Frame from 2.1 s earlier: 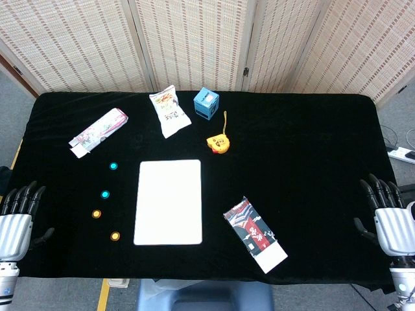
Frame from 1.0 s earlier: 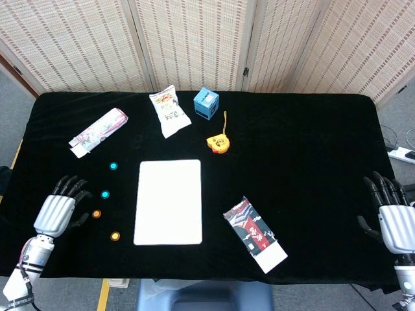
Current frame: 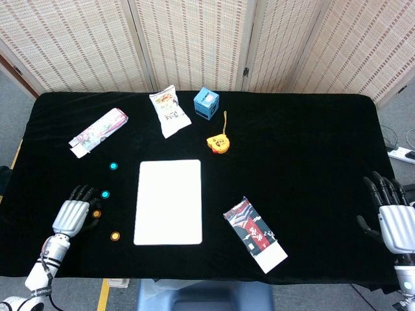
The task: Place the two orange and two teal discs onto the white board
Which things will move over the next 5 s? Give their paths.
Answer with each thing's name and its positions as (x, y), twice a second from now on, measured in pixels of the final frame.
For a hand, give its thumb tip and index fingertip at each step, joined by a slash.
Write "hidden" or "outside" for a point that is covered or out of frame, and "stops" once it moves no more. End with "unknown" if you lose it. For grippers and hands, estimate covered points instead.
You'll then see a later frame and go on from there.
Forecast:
orange disc: (97, 214) (97, 214) (95, 214) (101, 210) (140, 194) (154, 190) stops
left robot hand: (98, 220)/(100, 207) (97, 219)/(99, 209) (97, 218)/(98, 210) (102, 215)/(104, 206) (139, 200)/(144, 190) (151, 196)/(159, 181) (139, 207)/(148, 191) (120, 227)/(128, 215) (114, 237)/(121, 227) (114, 240)/(120, 231) (114, 240)/(119, 232)

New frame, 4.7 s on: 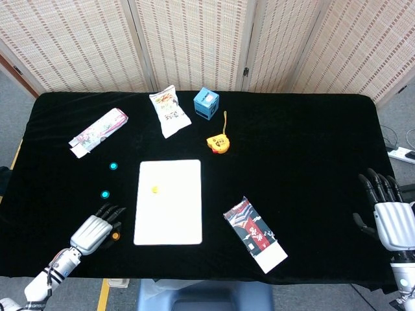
orange disc: (115, 236) (116, 236) (129, 215) (151, 200) (167, 191) stops
left robot hand: (113, 240)/(119, 232) (114, 240)/(119, 232) (127, 220)/(132, 211) (148, 204)/(155, 195) (164, 195)/(170, 187) (166, 193)/(172, 185) (163, 191)/(169, 180) (146, 179)/(153, 166) (122, 170)/(125, 158) (113, 171)/(115, 161) (113, 171)/(115, 162)
right robot hand: (355, 213)/(360, 174) (355, 214)/(361, 174) (356, 213)/(361, 173) (358, 212)/(363, 173) (359, 213)/(365, 174) (361, 213)/(367, 175) stops

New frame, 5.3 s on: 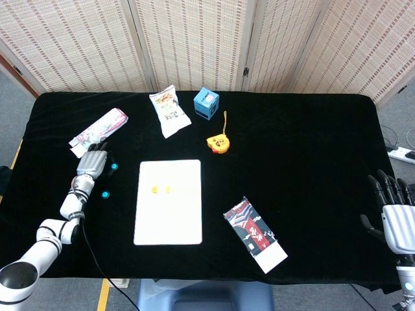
teal disc: (114, 167) (120, 166) (137, 182) (153, 205) (158, 213) stops
left robot hand: (113, 171)/(115, 163) (118, 171)/(120, 162) (134, 186)/(139, 177) (149, 208)/(156, 200) (152, 216)/(161, 207) (150, 214)/(162, 202) (122, 203)/(129, 191) (107, 201)/(112, 190) (104, 199)/(108, 190) (104, 198)/(108, 190) (108, 197)/(113, 189)

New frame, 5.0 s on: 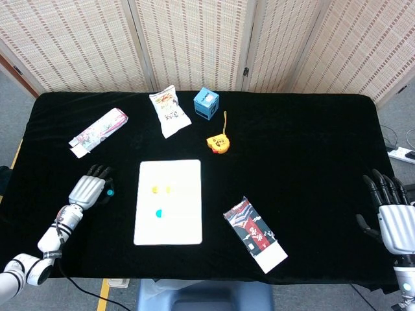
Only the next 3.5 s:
teal disc: (110, 192) (148, 200) (171, 209) (175, 212) stops
left robot hand: (108, 197)/(113, 189) (146, 205)/(153, 196) (168, 214)/(176, 206) (172, 216)/(180, 209) (172, 218)/(180, 210) (159, 208)/(168, 196) (128, 183)/(136, 161) (80, 194)/(80, 168)

